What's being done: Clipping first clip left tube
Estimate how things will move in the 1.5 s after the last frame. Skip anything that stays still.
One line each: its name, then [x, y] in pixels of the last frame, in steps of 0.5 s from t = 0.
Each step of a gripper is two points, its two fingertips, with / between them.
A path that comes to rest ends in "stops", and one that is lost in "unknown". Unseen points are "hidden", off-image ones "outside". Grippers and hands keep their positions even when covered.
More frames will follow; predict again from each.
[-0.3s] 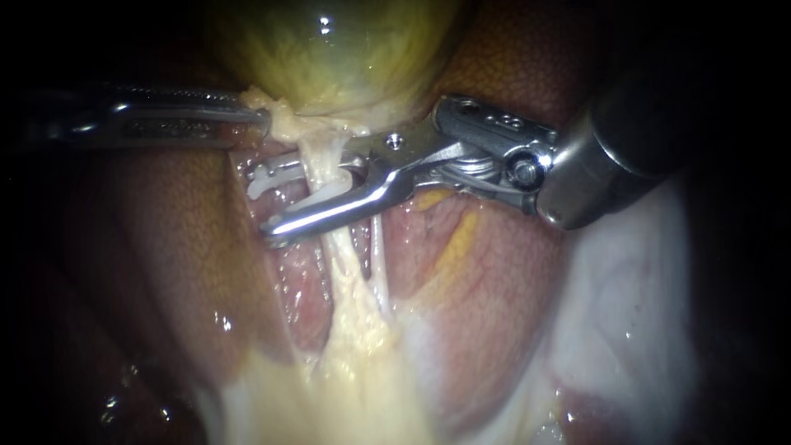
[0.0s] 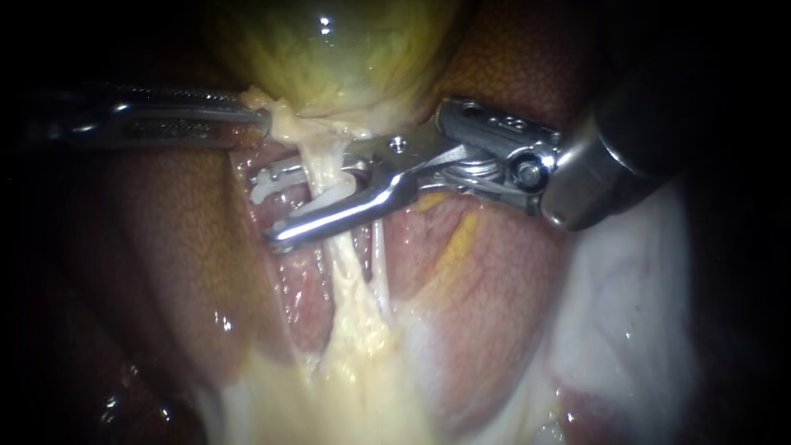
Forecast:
white surgical clip: [303, 203] [319, 232] [323, 279] [326, 325]
right gripper: [269, 240]/[256, 179] [289, 268]/[269, 218] [290, 313]/[276, 273] [290, 358]/[283, 328]

